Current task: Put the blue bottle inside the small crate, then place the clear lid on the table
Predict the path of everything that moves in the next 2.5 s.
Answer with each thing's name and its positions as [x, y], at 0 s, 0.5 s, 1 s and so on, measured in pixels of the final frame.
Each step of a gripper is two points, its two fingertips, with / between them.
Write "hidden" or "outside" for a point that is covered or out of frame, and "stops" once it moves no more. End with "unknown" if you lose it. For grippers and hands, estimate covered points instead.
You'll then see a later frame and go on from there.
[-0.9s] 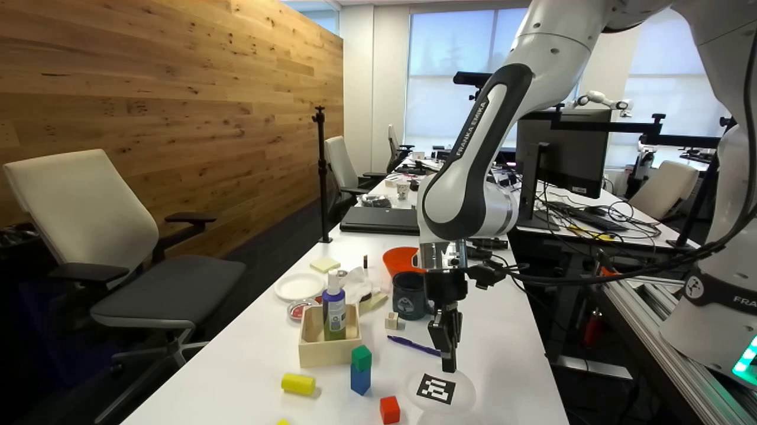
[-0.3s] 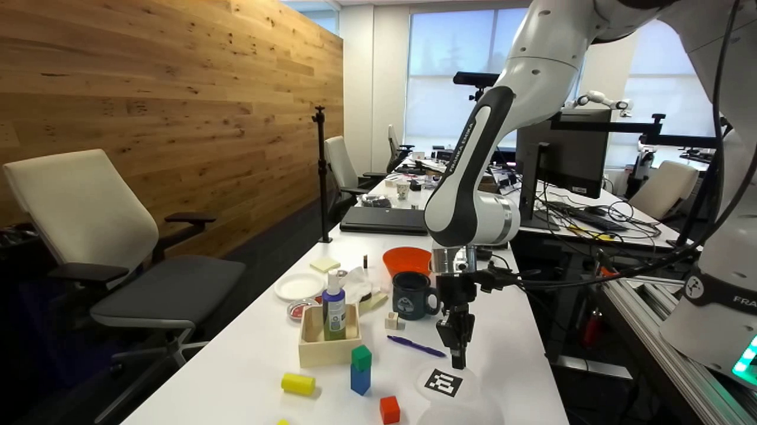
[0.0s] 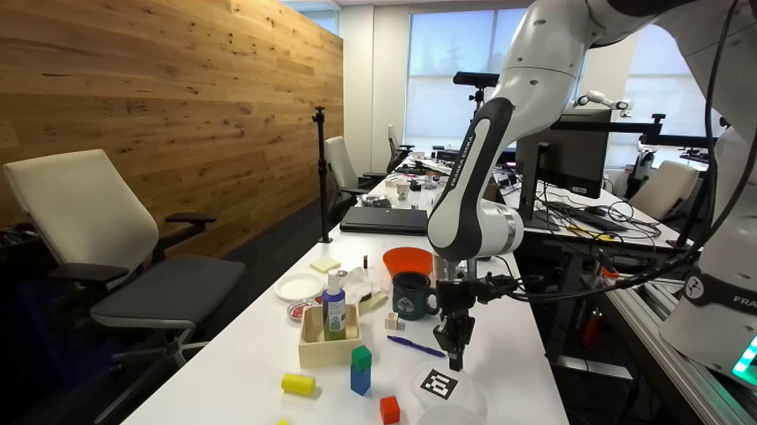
clear lid with marker tag: [442, 386] [428, 389] [428, 391] [429, 398] [429, 405] [429, 410]
gripper: [457, 368]/[456, 369] [446, 369]/[443, 371] [456, 371]/[441, 387] [459, 391]/outside [441, 352]/[415, 384] [437, 340]/[414, 374]

